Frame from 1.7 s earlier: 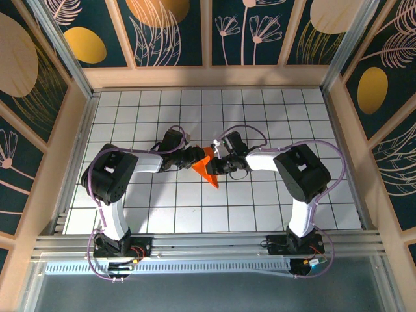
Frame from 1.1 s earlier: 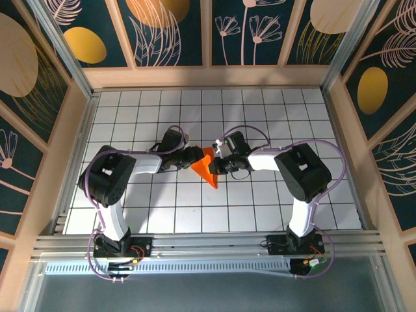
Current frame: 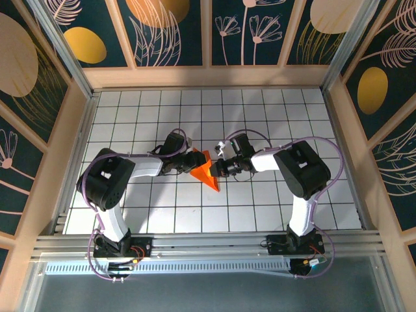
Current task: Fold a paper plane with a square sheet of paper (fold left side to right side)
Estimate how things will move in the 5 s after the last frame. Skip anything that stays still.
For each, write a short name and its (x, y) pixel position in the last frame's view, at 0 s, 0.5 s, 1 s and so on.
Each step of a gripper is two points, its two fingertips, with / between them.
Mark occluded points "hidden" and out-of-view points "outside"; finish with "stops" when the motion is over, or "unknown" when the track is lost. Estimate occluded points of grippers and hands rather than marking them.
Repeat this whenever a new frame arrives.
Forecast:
robot's left gripper: (199, 165)/(205, 162) (199, 164)/(206, 160) (199, 164)/(206, 161) (199, 164)/(206, 161) (199, 164)/(206, 161) (199, 164)/(206, 161) (199, 164)/(206, 160) (199, 163)/(206, 160) (196, 158)/(203, 155) (207, 163)/(207, 163) (205, 165)/(206, 165)
robot's right gripper: (208, 174)/(208, 174) (208, 174)/(209, 174) (209, 169)/(213, 170) stops

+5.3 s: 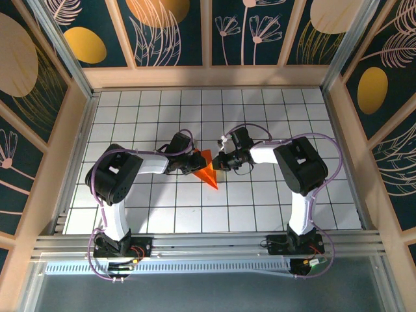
robot's right gripper: (212, 168)/(212, 168) (211, 165)/(215, 165) (213, 166)/(214, 166) (210, 181)/(210, 181) (212, 186)/(212, 186) (212, 187)/(212, 187) (213, 188)/(213, 188) (214, 189)/(214, 189) (214, 190)/(214, 190) (211, 180)/(211, 180) (212, 182)/(212, 182)

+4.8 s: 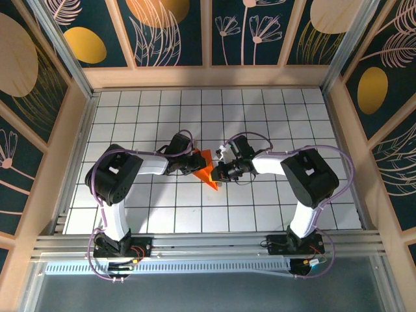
robot's left gripper: (205, 166)/(205, 166) (205, 166)/(205, 166) (205, 166)/(205, 166) (205, 165)/(205, 165) (205, 159)/(205, 159) (210, 168)/(210, 168) (210, 169)/(210, 169) (209, 168)/(209, 168) (201, 159)/(201, 159) (197, 152)/(197, 152) (184, 141)/(184, 141)

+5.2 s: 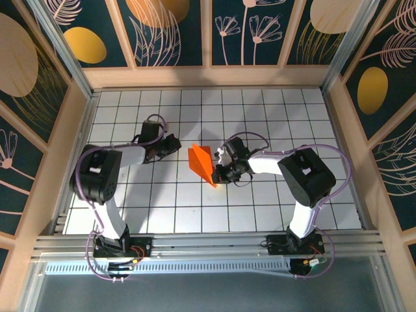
robot's left gripper: (180, 145)/(180, 145) (207, 157)/(207, 157) (207, 162)/(207, 162) stops

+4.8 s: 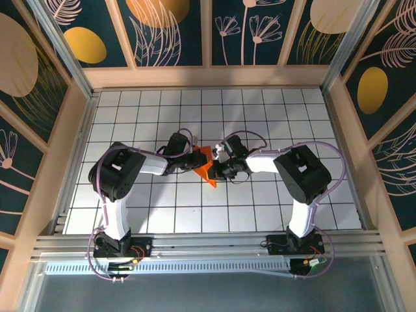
orange folded paper: (202, 163) (202, 163) (202, 163) (202, 163) (202, 162) (202, 162) (201, 162) (201, 161) (201, 161) (201, 161) (209, 143)
robot's left gripper: (207, 161)/(207, 161) (207, 161)/(207, 161) (206, 161)/(206, 161) (206, 161)/(206, 161) (205, 160)/(205, 160) (205, 160)/(205, 160) (205, 160)/(205, 160) (205, 160)/(205, 160) (198, 142)/(203, 139) (181, 150)/(189, 146) (170, 143)/(181, 139)
robot's right gripper: (208, 178)/(208, 178) (209, 181)/(209, 181) (211, 184)/(211, 184) (214, 187)/(214, 187) (213, 183)/(214, 183) (203, 173)/(203, 173) (205, 174)/(205, 174) (211, 183)/(211, 183) (211, 165)/(217, 165) (204, 163)/(209, 162) (210, 152)/(210, 152)

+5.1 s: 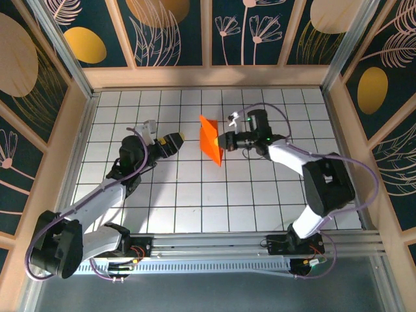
orange folded paper: (211, 139) (202, 129) (198, 132) (198, 128) (199, 129) (201, 131) (207, 127) (220, 126) (223, 145) stops
robot's left gripper: (171, 138)/(182, 135) (189, 127)/(193, 129) (198, 129)/(200, 130) (198, 127)/(198, 127) (200, 127)/(200, 128) (202, 129)/(202, 129) (180, 123)/(187, 123) (140, 138)/(152, 133) (134, 141)/(146, 136) (147, 144)/(159, 139) (187, 143)/(198, 140)
robot's right gripper: (214, 142)/(215, 142) (211, 134)/(211, 134) (207, 139)/(207, 139) (208, 138)/(209, 136) (214, 142)/(220, 137) (209, 143)/(211, 141) (213, 134)/(213, 134) (223, 131)/(223, 131) (223, 151)/(226, 149) (214, 146)/(230, 141) (242, 136)/(260, 143)

